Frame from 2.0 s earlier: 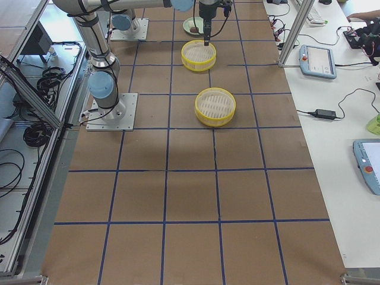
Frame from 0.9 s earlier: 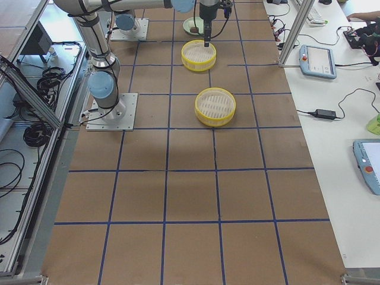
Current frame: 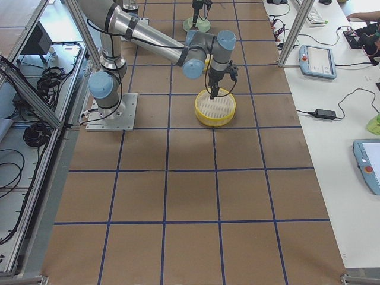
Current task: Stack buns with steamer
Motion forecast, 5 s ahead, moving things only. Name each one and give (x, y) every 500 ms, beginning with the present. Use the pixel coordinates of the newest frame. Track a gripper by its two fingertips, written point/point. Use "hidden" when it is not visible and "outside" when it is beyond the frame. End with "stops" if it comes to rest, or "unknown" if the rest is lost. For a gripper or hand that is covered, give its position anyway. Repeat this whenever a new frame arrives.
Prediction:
yellow steamer basket: (215, 107) (215, 107) (215, 107) (215, 102) (216, 95) (214, 81) (210, 64) (206, 50) (203, 46) stops
white bun: (192, 23) (195, 18) (198, 12) (201, 19) (203, 37) hidden hidden hidden hidden hidden hidden
robot's left gripper: (194, 22)/(193, 27) (191, 22)/(191, 24) (197, 14)/(197, 15) (203, 17)/(203, 17) (204, 39)/(205, 41) (202, 40)/(207, 46) (204, 20)/(206, 27) (196, 18)/(196, 25) (194, 21)/(195, 28) (195, 22)/(195, 29) (195, 24)/(195, 30)
robot's right gripper: (210, 85)/(212, 98) (215, 112)/(216, 124) (216, 118)/(217, 125) (216, 122)/(216, 123) (218, 113)/(219, 115) (214, 96)/(214, 98) (211, 75)/(211, 76) (206, 58)/(206, 59) (203, 58)/(203, 59) stops

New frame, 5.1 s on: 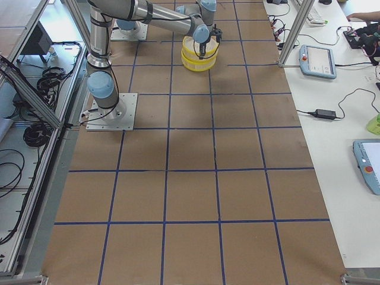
brown bun: hidden hidden hidden hidden (194, 28) hidden hidden hidden (201, 50) stops
robot's left gripper: (195, 24)/(195, 30) (194, 25)/(194, 29) (194, 28)/(194, 29) (195, 29)/(195, 30) (196, 30)/(196, 31) (198, 28)/(198, 29) (201, 21)/(201, 21) (199, 33)/(199, 34) (199, 34)/(201, 39) (209, 8)/(208, 15) outside
robot's right gripper: (201, 58)/(201, 59) (199, 59)/(199, 60) (198, 58)/(198, 60) (207, 46)/(206, 56) (209, 38)/(206, 50) (206, 37)/(204, 48) stops

